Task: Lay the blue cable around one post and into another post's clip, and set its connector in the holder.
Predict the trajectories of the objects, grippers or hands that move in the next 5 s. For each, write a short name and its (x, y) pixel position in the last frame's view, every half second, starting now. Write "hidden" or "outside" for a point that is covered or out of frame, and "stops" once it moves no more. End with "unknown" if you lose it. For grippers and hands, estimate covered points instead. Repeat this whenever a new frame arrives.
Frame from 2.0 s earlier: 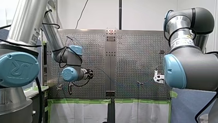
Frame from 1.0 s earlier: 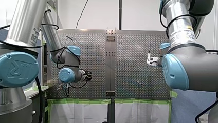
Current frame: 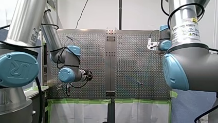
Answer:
robot's right gripper: (156, 47) (162, 53) (165, 53) (166, 52) (164, 53) (165, 52) (164, 52) stops

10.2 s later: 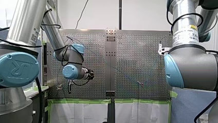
robot's right gripper: (163, 52) (161, 52) (161, 52) (162, 52) (163, 52) (164, 52) (165, 52) (167, 52) (171, 54) (174, 53) (171, 49)

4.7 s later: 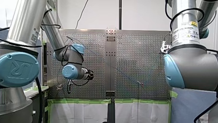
robot's left gripper: (92, 75) (92, 76) (92, 76) (93, 71) (89, 72) (88, 72) (87, 73) stops
robot's right gripper: (174, 51) (168, 52) (157, 56) (145, 58) (136, 63) (127, 64) (122, 66) (121, 67) (120, 68) stops

